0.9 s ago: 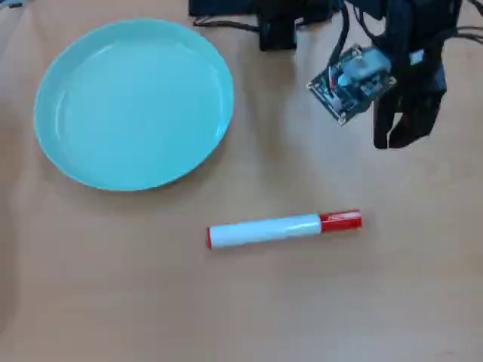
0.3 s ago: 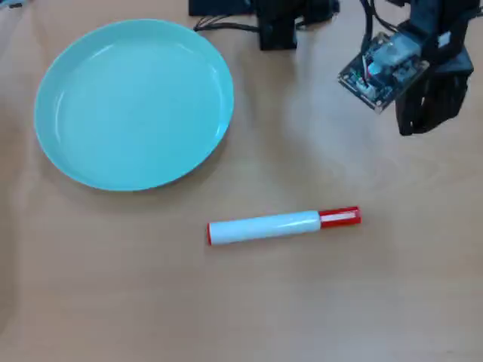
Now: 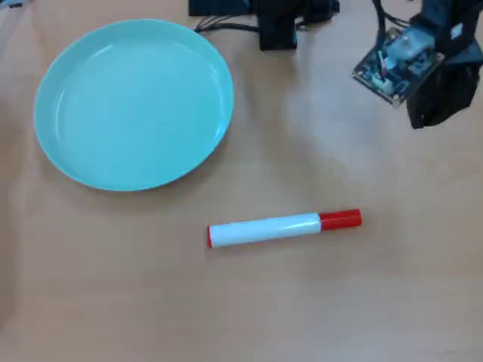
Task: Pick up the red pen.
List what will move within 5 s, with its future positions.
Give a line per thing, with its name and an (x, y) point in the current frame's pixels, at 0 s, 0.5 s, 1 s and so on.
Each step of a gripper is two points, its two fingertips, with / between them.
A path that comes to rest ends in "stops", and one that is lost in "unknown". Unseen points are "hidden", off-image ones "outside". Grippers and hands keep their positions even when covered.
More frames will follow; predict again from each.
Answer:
white marker pen with red cap: (285, 228) (284, 225) (284, 225) (284, 225) (284, 225) (284, 225) (284, 225) (282, 222) (281, 220) (286, 200) (299, 179)
gripper: (430, 124)/(430, 124) (412, 138)/(412, 138) (363, 163)/(361, 159) (312, 219)/(304, 191) (291, 233)/(286, 201) (287, 242)/(282, 204) (278, 253)/(275, 215) (274, 228)/(274, 220) (274, 226)/(274, 222) (276, 211)/(276, 207) (288, 197)/(288, 193)

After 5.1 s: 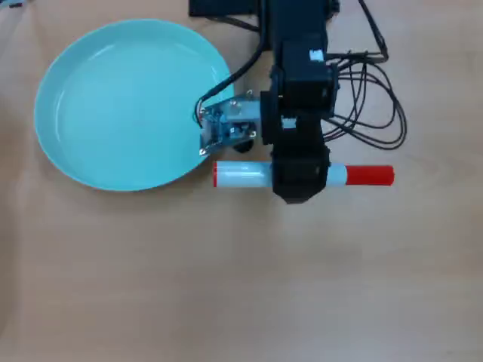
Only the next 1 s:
white marker pen with red cap: (303, 175) (321, 147) (324, 141)
gripper: (293, 200)/(293, 195) (311, 178)/(310, 175) (314, 174)/(313, 170)

